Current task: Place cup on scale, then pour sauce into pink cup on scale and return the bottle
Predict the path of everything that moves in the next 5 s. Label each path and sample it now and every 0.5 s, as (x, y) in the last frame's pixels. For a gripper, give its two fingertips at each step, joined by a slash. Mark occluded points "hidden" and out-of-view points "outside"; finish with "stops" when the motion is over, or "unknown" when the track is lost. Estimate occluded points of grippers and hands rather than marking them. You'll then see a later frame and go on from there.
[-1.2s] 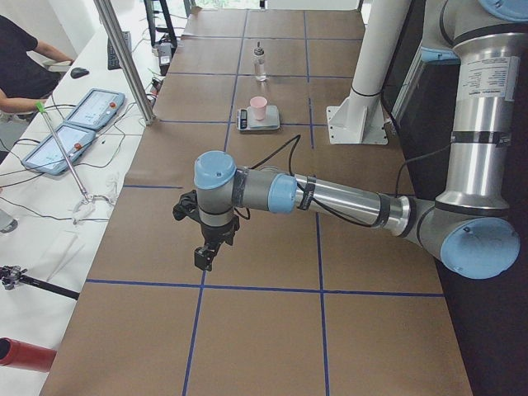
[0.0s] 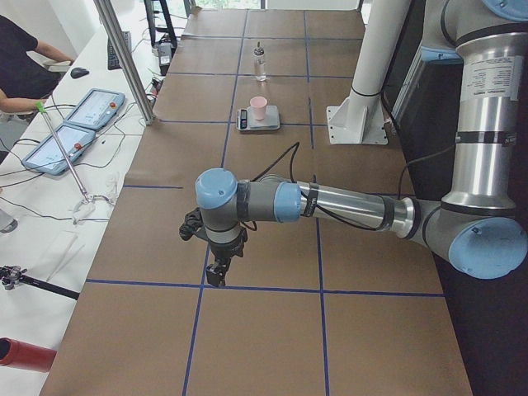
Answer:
robot's left gripper: (223, 284)/(239, 258) (231, 301)/(246, 273) (237, 307)/(250, 278) (239, 304)/(251, 274) (240, 301)/(247, 270) (240, 300)/(245, 269) (236, 298)/(241, 267) (232, 296)/(238, 266) (230, 292)/(236, 262) (226, 292)/(232, 261) (225, 293)/(230, 263)
robot's right gripper: outside (259, 4)/outside (263, 5)/outside (265, 4)/outside (263, 4)/outside (261, 3)/outside stops

